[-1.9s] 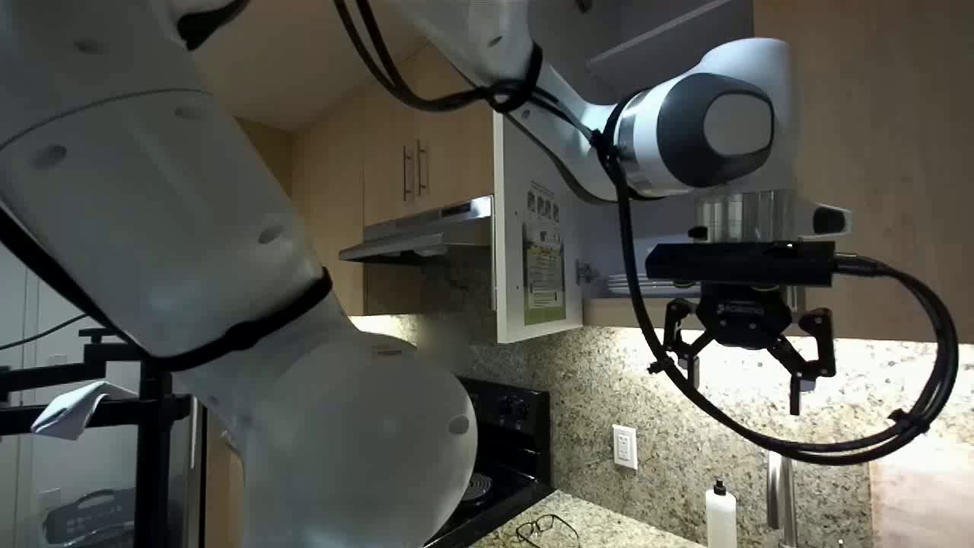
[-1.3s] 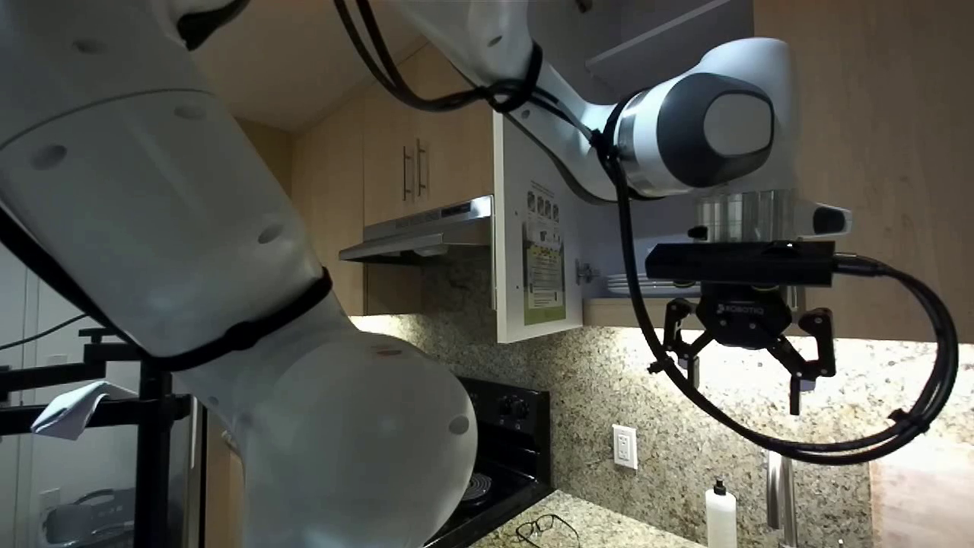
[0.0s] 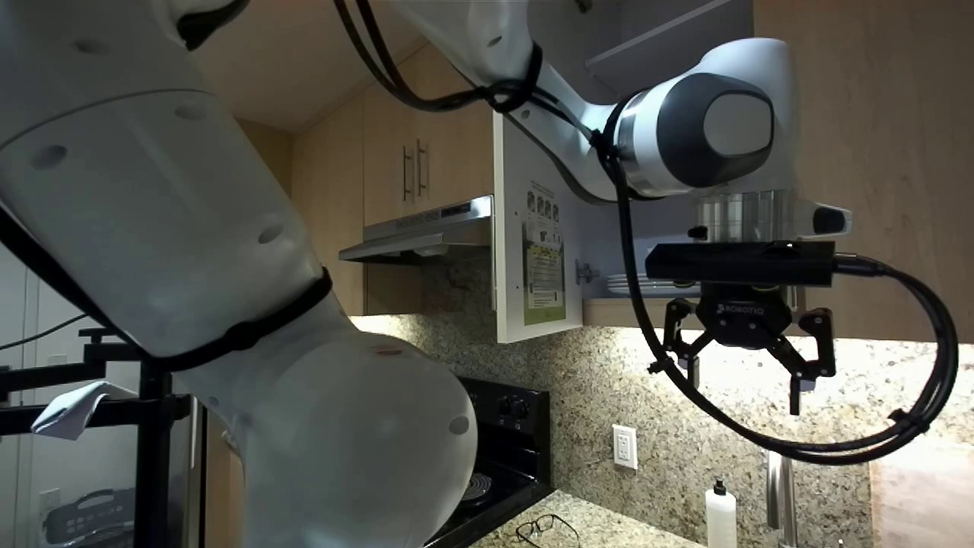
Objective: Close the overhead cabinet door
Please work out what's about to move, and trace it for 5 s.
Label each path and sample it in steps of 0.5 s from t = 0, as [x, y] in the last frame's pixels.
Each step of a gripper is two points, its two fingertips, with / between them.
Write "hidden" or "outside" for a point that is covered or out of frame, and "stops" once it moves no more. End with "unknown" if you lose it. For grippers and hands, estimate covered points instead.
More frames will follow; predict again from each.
gripper: [791, 412]/[698, 392] [791, 412]/[698, 392] [791, 412]/[698, 392] [791, 412]/[698, 392] [769, 393]/[682, 380] [748, 365]/[661, 365] [739, 278]/[654, 300] [707, 177]/[635, 223] [680, 147]/[618, 196] [666, 159]/[621, 197] [667, 170]/[641, 191]

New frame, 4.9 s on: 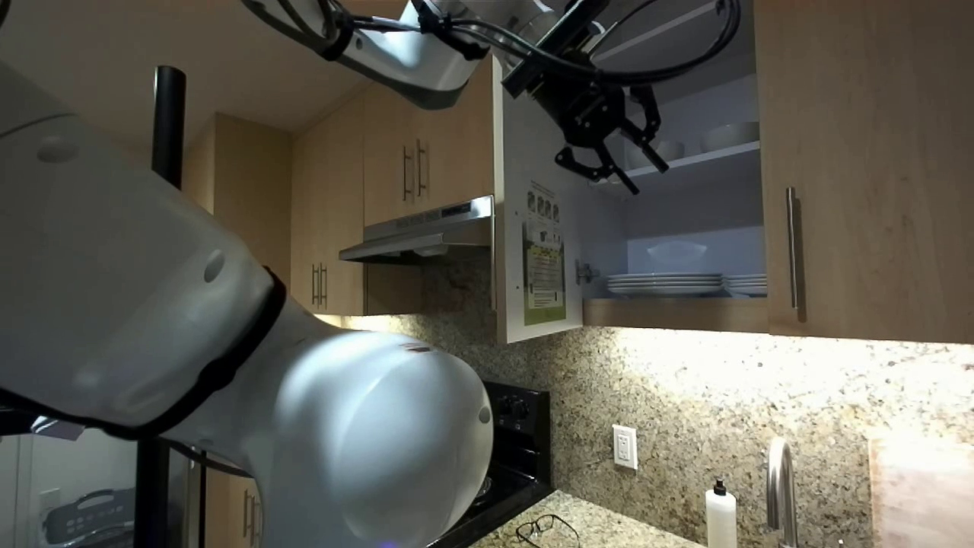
gripper: [666, 170]/[640, 192] [667, 170]/[641, 191] [667, 171]/[643, 191] [659, 175]/[633, 197] [596, 199]/[593, 202] [566, 157]/[562, 161] [557, 131]/[553, 135] [521, 119]/[518, 122] [498, 73]/[496, 77] [487, 73]/[485, 77] [480, 84]/[478, 88]

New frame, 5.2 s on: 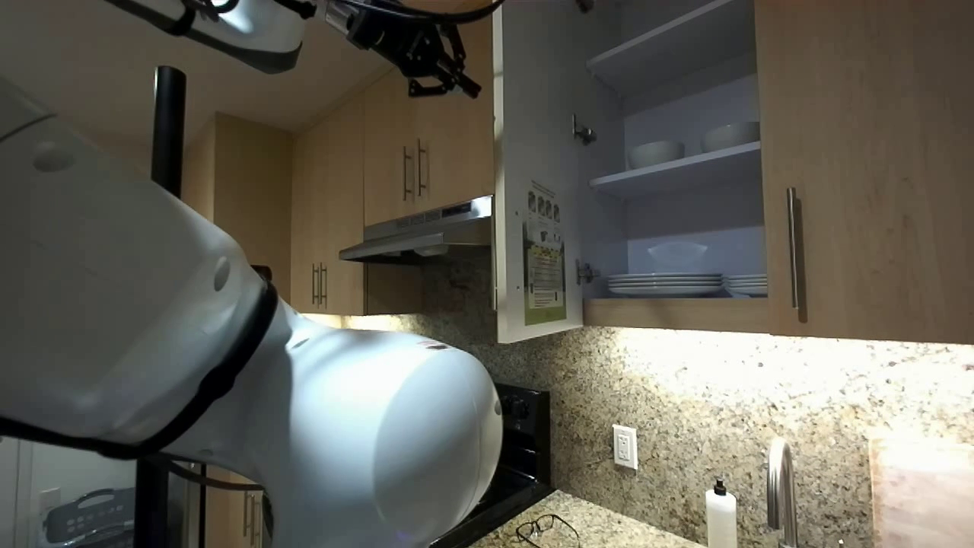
wooden cabinet door: [537, 167] [537, 167] [537, 167] [539, 167] [547, 168] [559, 170] [578, 172] [596, 171] [610, 170] [624, 169] [636, 169]
gripper: [480, 89]/[478, 93] [481, 95]/[480, 99] [480, 92]/[478, 95] [499, 95]/[497, 99] [521, 97]/[520, 101] [543, 98]/[541, 101] [570, 113]/[567, 115] [596, 134]/[593, 137] [616, 152]/[613, 155] [637, 158]/[634, 161] [655, 160]/[652, 162]

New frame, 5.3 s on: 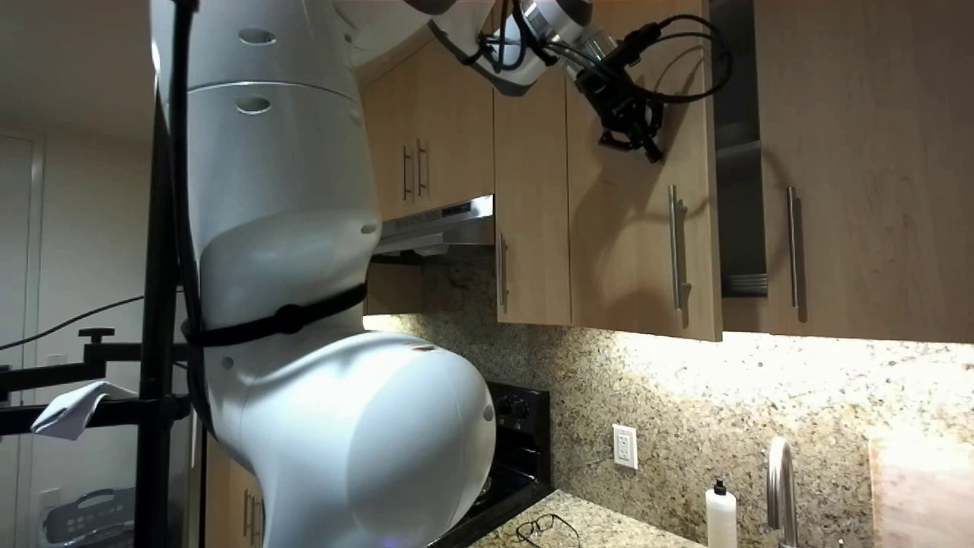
wooden cabinet door: [642, 169] [649, 167] [653, 167] [658, 167] stops
gripper: [660, 158]/[657, 160] [665, 153]/[663, 155] [674, 145]/[671, 148] [674, 145]/[671, 147] [674, 146]/[672, 148] [673, 152]/[670, 155] [658, 163]/[655, 165] [673, 223]/[669, 225] [686, 259]/[659, 268] [695, 281]/[635, 293] [705, 300]/[635, 309]

